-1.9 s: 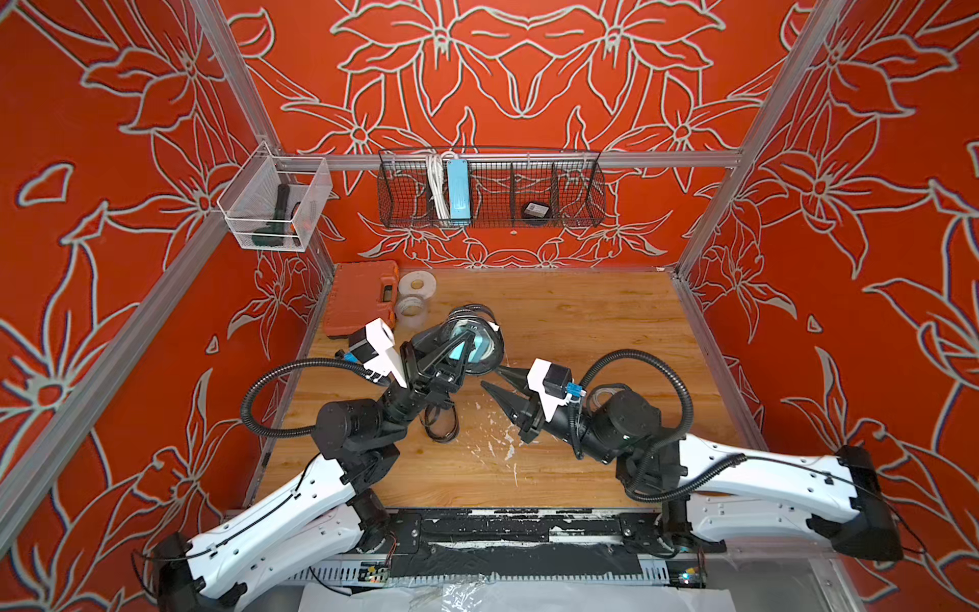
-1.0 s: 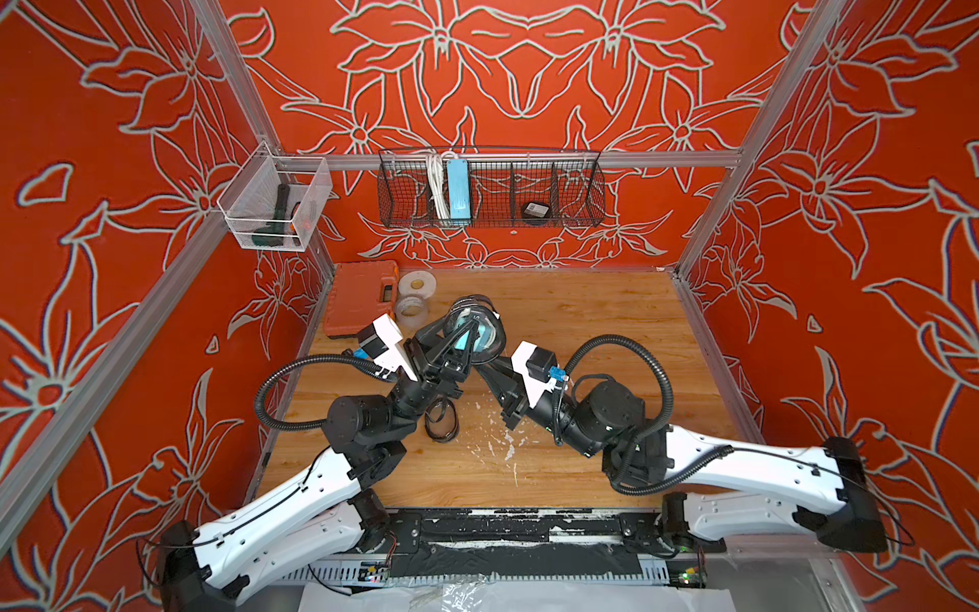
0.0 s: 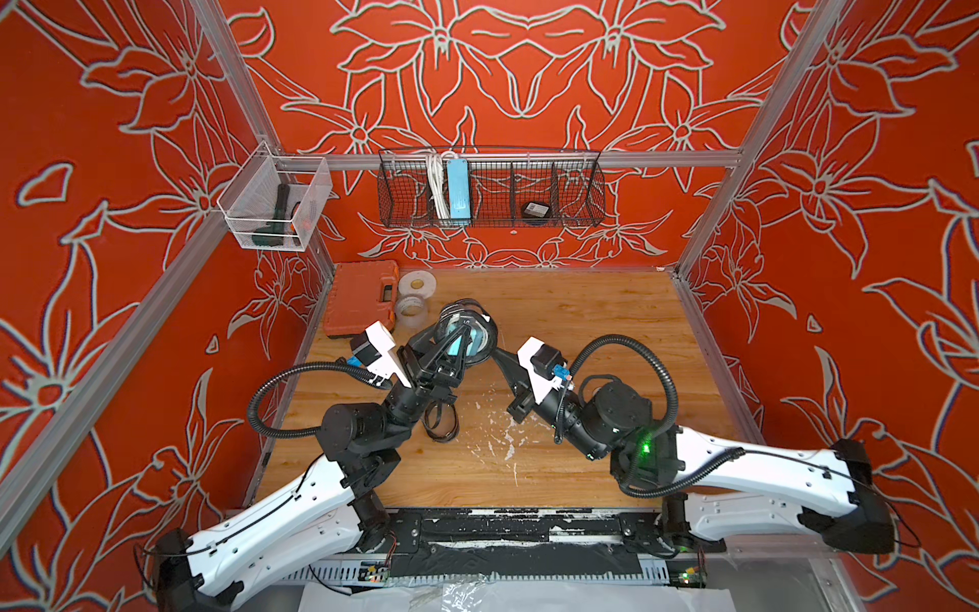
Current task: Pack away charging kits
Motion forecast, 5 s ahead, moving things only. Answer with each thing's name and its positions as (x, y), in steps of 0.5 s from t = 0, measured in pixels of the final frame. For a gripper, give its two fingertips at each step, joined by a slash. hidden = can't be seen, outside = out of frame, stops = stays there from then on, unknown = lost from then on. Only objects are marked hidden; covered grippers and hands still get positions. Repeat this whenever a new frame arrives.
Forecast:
round black pouch with teal charger: (467, 334) (471, 348) (474, 360) (466, 360) (461, 365) (468, 357) (477, 355) (485, 363) (494, 366) (504, 364) (510, 354)
left gripper: (454, 321)/(467, 329) (460, 337)/(473, 347) (464, 351)/(479, 362) (455, 353)/(472, 362) (452, 357)/(469, 369) (461, 346)/(477, 354) (472, 344)/(487, 353) (484, 357)/(497, 366) (497, 362)/(507, 374) (510, 359)/(518, 375) (510, 353)/(523, 373)
right gripper: (496, 349)/(493, 352) (502, 358)/(499, 361) (506, 366)/(503, 369) (499, 362)/(498, 365) (495, 360)/(493, 364) (501, 346)/(500, 351) (511, 343)/(509, 347) (517, 351)/(516, 356) (521, 355)/(520, 360) (523, 352)/(523, 358) (531, 342)/(530, 347)

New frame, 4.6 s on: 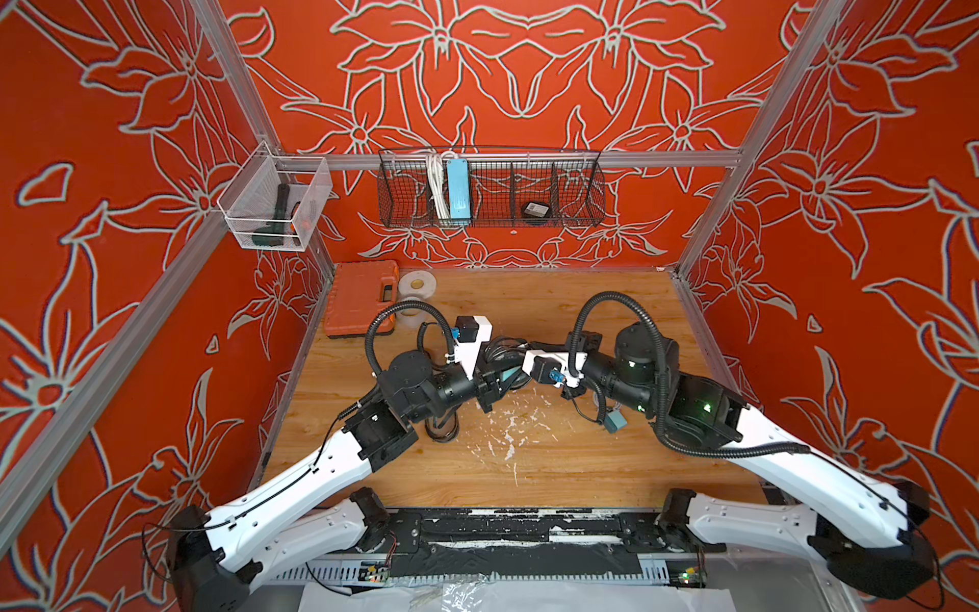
round black pouch with teal charger: (506, 364) (511, 352) (516, 339) (516, 330) (514, 331) (516, 341) (516, 341) (517, 341) (513, 344) (516, 323) (514, 316)
left gripper: (512, 358)/(520, 375) (509, 352)/(523, 373) (506, 347)/(527, 371) (501, 336)/(525, 359) (505, 331)/(522, 340) (508, 343)/(526, 350) (508, 343)/(526, 353) (509, 343)/(526, 353) (509, 341)/(529, 368) (501, 332)/(527, 360) (494, 320)/(516, 345)
right gripper: (523, 352)/(523, 358) (532, 339)/(532, 345) (542, 327)/(540, 332) (545, 319)/(543, 323) (540, 321)/(539, 326) (541, 329)/(540, 334) (535, 327)/(534, 332) (538, 327)/(537, 332) (538, 330)/(537, 335) (543, 317)/(542, 322) (543, 316)/(541, 324)

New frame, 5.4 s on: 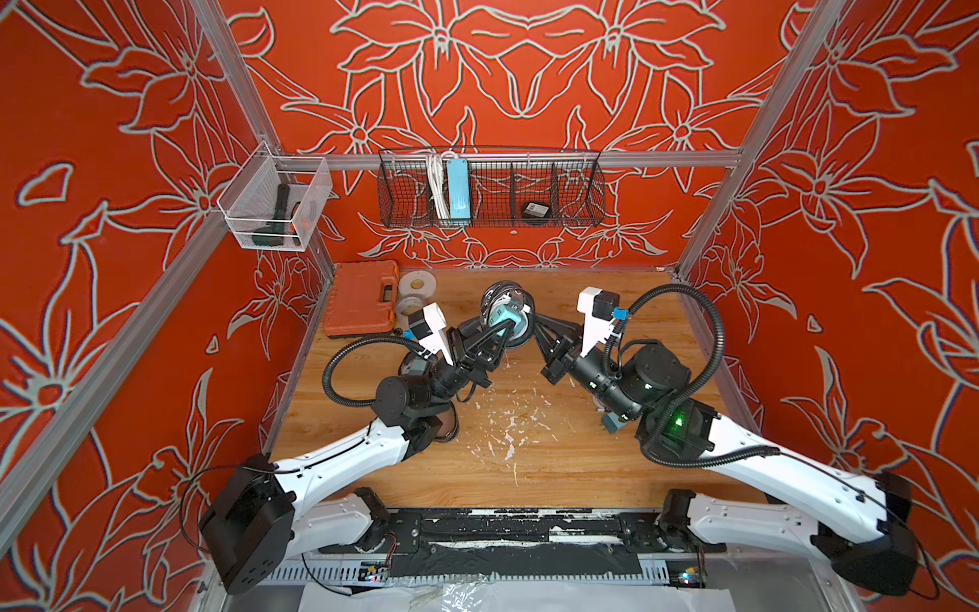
round black pouch with teal charger: (508, 314) (511, 321) (511, 333) (519, 338) (521, 320) (518, 301) (514, 300) (509, 306) (504, 312) (496, 327) (499, 338)
left gripper: (494, 317)/(512, 324) (499, 321)/(516, 330) (499, 334)/(516, 346) (499, 332)/(517, 352) (497, 321)/(518, 352) (494, 303)/(519, 339) (494, 300)/(519, 330) (496, 308)/(520, 328) (498, 315)/(521, 325) (494, 331)/(513, 340) (500, 345)/(516, 354)
right gripper: (537, 315)/(534, 323) (540, 321)/(537, 327) (537, 319)/(535, 324) (545, 324)/(543, 329) (549, 312)/(546, 318) (548, 299)/(545, 306) (545, 302)/(542, 309) (540, 311)/(538, 317) (535, 320)/(533, 324) (529, 324)/(527, 328) (531, 328)/(530, 333)

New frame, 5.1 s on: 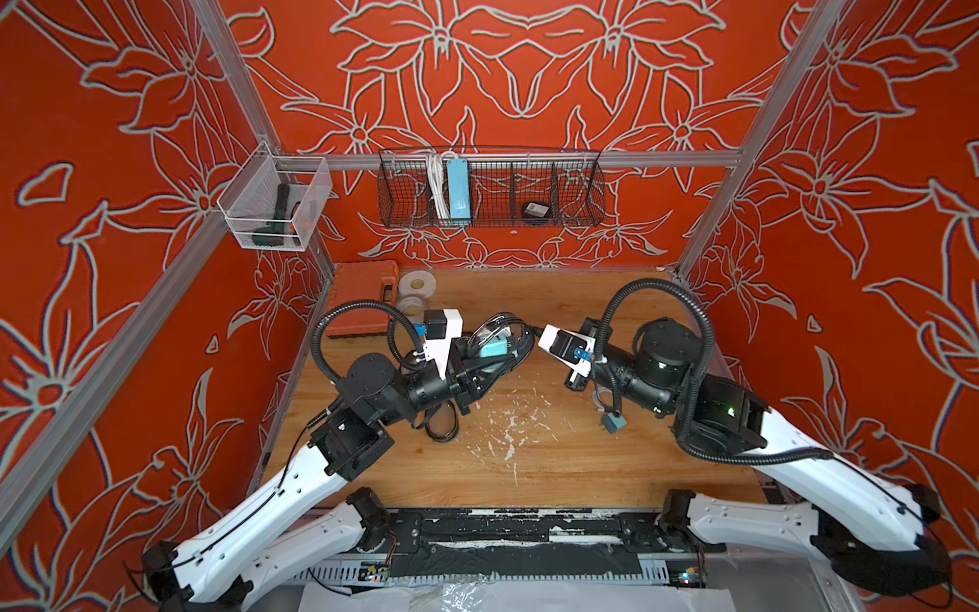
round black pouch with teal charger: (500, 340) (511, 344) (523, 346) (533, 349) (539, 344) (537, 334) (534, 322) (540, 308) (538, 319) (526, 336) (502, 361)
left gripper: (502, 347)/(517, 356) (514, 346)/(530, 360) (525, 344)/(540, 358) (532, 345)/(548, 361) (534, 344)/(551, 368) (520, 343)/(541, 373) (516, 323)/(538, 351) (528, 304)/(547, 319) (535, 311)/(548, 320) (527, 327)/(536, 336) (499, 355)/(502, 366)
right gripper: (532, 329)/(531, 334) (538, 332)/(536, 337) (540, 330)/(539, 335) (550, 330)/(550, 335) (560, 324)/(559, 329) (563, 309)/(562, 314) (562, 298)/(560, 304) (567, 289)/(566, 295) (566, 301)/(564, 306) (557, 312)/(559, 322) (560, 304)/(575, 343)

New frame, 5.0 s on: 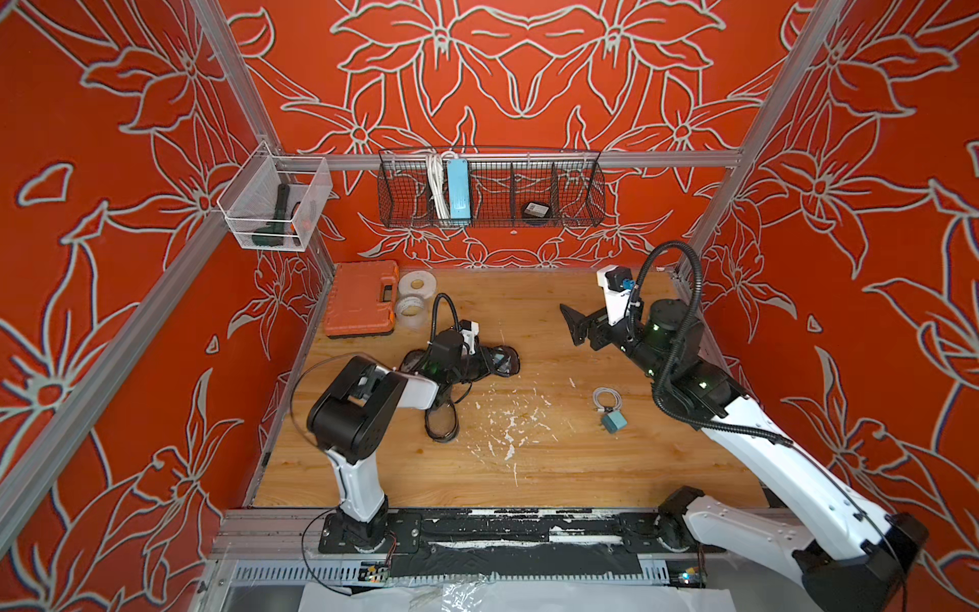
left gripper: (499, 355)/(502, 366) (511, 349)/(512, 360) (505, 349)/(506, 363) (467, 372)/(472, 387) (453, 398)/(453, 413) (462, 414)/(456, 425) (462, 416)/(455, 427) (459, 417)/(450, 428) (454, 419)/(445, 429) (453, 419)/(444, 430) (464, 418)/(455, 430)
right gripper: (560, 304)/(575, 343) (571, 332)/(575, 361) (580, 338)/(583, 364) (583, 358)/(588, 384) (580, 373)/(586, 398) (573, 376)/(579, 399) (572, 376)/(578, 401) (574, 378)/(581, 403) (576, 380)/(583, 405) (579, 382)/(586, 406) (591, 389)/(592, 409)

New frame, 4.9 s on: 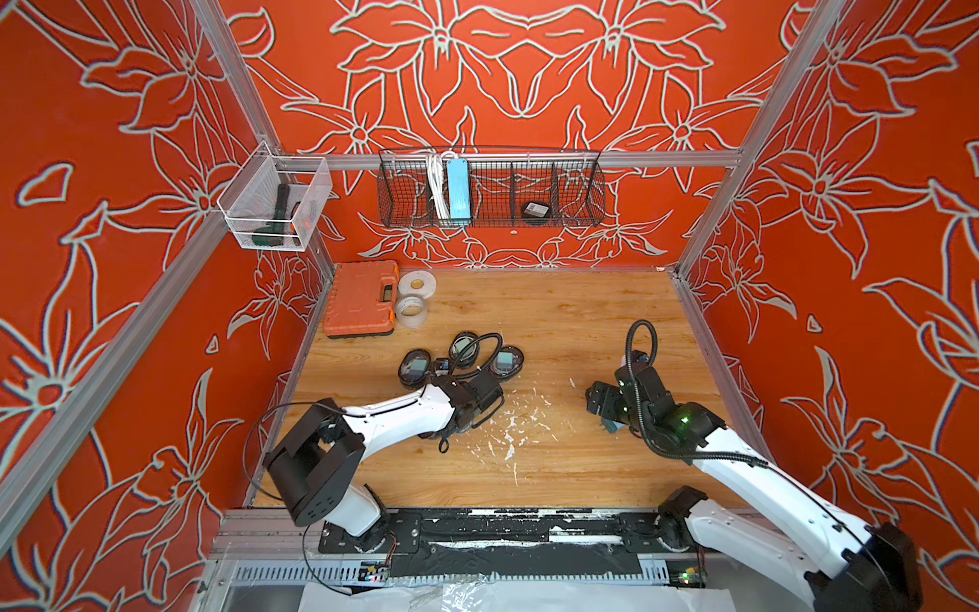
black-rimmed clear oval pouch: (441, 419) hidden hidden hidden hidden hidden hidden (529, 409) (529, 410) (540, 419) (540, 419)
coiled white cable: hidden hidden (605, 398) (600, 390) (569, 384) hidden hidden hidden hidden (540, 418) (540, 416)
left gripper: (456, 416)/(447, 428) (496, 424)/(488, 435) (502, 426)/(494, 436) (505, 427)/(497, 438) (519, 421)/(511, 433) (528, 416)/(522, 428) (527, 413)/(523, 428) (525, 410)/(525, 428) (523, 409)/(525, 427) (528, 402)/(526, 422) (528, 401)/(526, 421)
right gripper: (589, 389)/(590, 410) (600, 390)/(598, 407) (605, 391)/(603, 405) (600, 384)/(597, 398) (581, 381)/(578, 398) (543, 398)/(543, 416) (535, 397)/(536, 414) (529, 396)/(531, 413) (529, 396)/(532, 413) (540, 390)/(545, 410) (597, 409)/(598, 424)

